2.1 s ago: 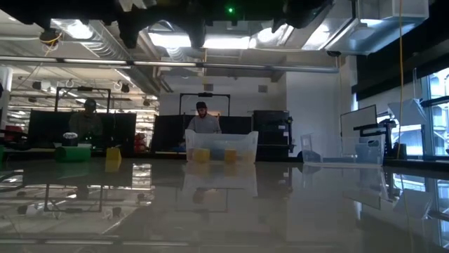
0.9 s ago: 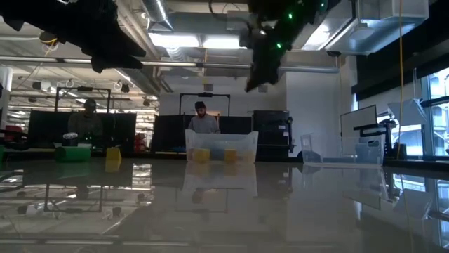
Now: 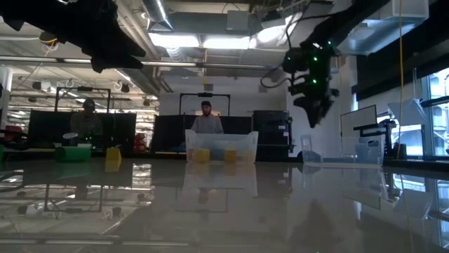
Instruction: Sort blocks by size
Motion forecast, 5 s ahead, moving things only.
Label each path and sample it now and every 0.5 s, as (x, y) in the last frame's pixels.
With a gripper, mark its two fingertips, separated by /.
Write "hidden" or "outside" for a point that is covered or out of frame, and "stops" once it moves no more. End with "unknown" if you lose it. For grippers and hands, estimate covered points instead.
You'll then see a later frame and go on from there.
small yellow cube: (318, 120) (328, 151) (330, 157) stops
robot's left gripper: (142, 66)/(144, 55) (142, 65)/(144, 55) (143, 63)/(145, 53) (146, 74)/(146, 66) (64, 86)/(42, 68) outside outside outside outside (70, 97)/(44, 98) (160, 54)/(154, 60)
robot's right gripper: (314, 128)/(320, 125) (318, 136)/(328, 134) (281, 109)/(288, 108) (239, 93)/(241, 94) (244, 103)/(245, 106) (250, 106)/(252, 113) (245, 95)/(250, 104) (244, 94)/(250, 103) (245, 95)/(250, 103) (242, 93)/(248, 99) (213, 58)/(220, 72)

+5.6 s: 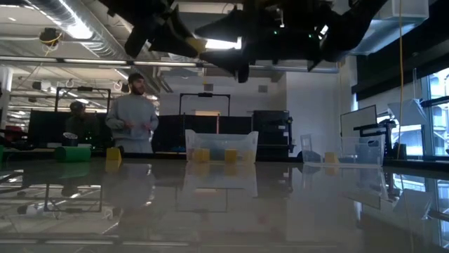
yellow wedge block: (196, 46) (202, 42) (205, 45) (214, 54) (239, 67) (285, 98) (324, 132) (341, 159) stops
robot's left gripper: (197, 47)/(196, 53) (203, 39)/(201, 45) (203, 38)/(201, 45) (187, 32)/(184, 41) (141, 59)/(138, 63) (130, 77)/(128, 82) (132, 78)/(130, 82) (134, 82)/(136, 86) (126, 103)/(137, 106) (125, 129)/(139, 131) (109, 148)/(125, 150)
robot's right gripper: (196, 33)/(200, 56) (184, 26)/(188, 48) (184, 37)/(185, 43) (188, 42)/(190, 47) (228, 64)/(230, 65) (282, 106)/(285, 105) (318, 128)/(323, 127) (313, 134)/(328, 132) (284, 121)/(297, 122) (276, 118)/(288, 119) (276, 117)/(288, 118)

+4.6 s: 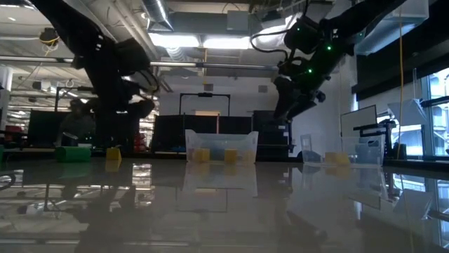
yellow wedge block: (113, 154) (113, 154) (131, 130) (150, 106) (168, 82) (183, 48) (192, 27) (192, 26) (197, 33) (223, 50) (250, 63)
robot's left gripper: (123, 132)/(138, 133) (110, 151)/(126, 152) (113, 158)/(123, 159) (139, 147)/(145, 146) (172, 87)/(172, 78) (193, 43)/(190, 29) (199, 34)/(196, 18) (199, 34)/(196, 18) (192, 47)/(190, 26) (163, 78)/(166, 65) (157, 87)/(161, 76)
robot's right gripper: (276, 117)/(288, 118) (276, 117)/(288, 118) (275, 116)/(287, 117) (271, 114)/(281, 116) (235, 66)/(236, 71) (197, 43)/(201, 35) (181, 37)/(187, 29) (183, 36)/(184, 33) (189, 44)/(191, 40) (213, 62)/(215, 58) (277, 81)/(279, 78)

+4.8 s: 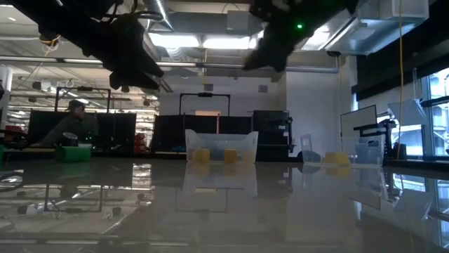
yellow wedge block: (250, 63) hidden hidden (337, 158) stops
robot's left gripper: (158, 87)/(161, 75) (157, 87)/(161, 76) (157, 87)/(161, 76) (157, 88)/(161, 76) (135, 110)/(141, 103) (104, 115)/(113, 113) (75, 126)/(85, 128) (65, 132)/(73, 134) (41, 125)/(43, 126) (19, 139)/(16, 143) (18, 134)/(18, 135)
robot's right gripper: (247, 69)/(249, 66) (308, 101)/(311, 98) (332, 129)/(336, 128) (328, 135)/(337, 132) (281, 112)/(288, 115) (263, 94)/(267, 99) (253, 110)/(256, 114) (250, 125)/(252, 127) (245, 119)/(248, 122) stops

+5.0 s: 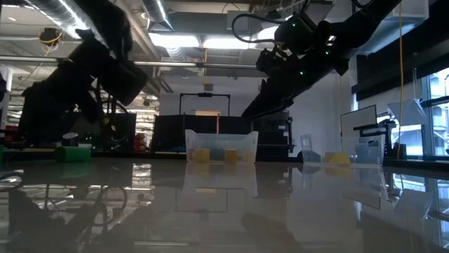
green cube: (1, 153) (1, 153) (1, 153) (4, 154) (27, 154) (55, 155) (55, 155) (56, 155) (57, 156) (59, 155) (90, 130)
robot's left gripper: (18, 134)/(18, 135) outside outside outside (31, 144)/(31, 144) (76, 127)/(76, 127) (78, 104)/(78, 103) (55, 137)/(57, 138) (63, 157)/(66, 158) (65, 159)/(66, 160) (88, 137)/(89, 136)

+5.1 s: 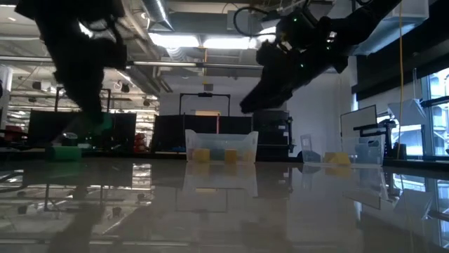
green cube: (100, 122) (156, 68) (184, 39) (195, 7) hidden hidden hidden hidden hidden hidden hidden
robot's left gripper: (99, 125)/(100, 124) (158, 70)/(157, 66) (190, 39)/(190, 33) (196, 16)/(196, 7) (196, 10)/(195, 0) (196, 4)/outside outside outside outside (196, 1)/outside (196, 5)/outside
robot's right gripper: (241, 105)/(242, 111) (222, 56)/(219, 69) (209, 28)/(211, 26) (191, 16)/(195, 6) (180, 16)/(187, 4) (178, 12)/(184, 1) (177, 11)/outside (176, 10)/outside (177, 8)/outside stops

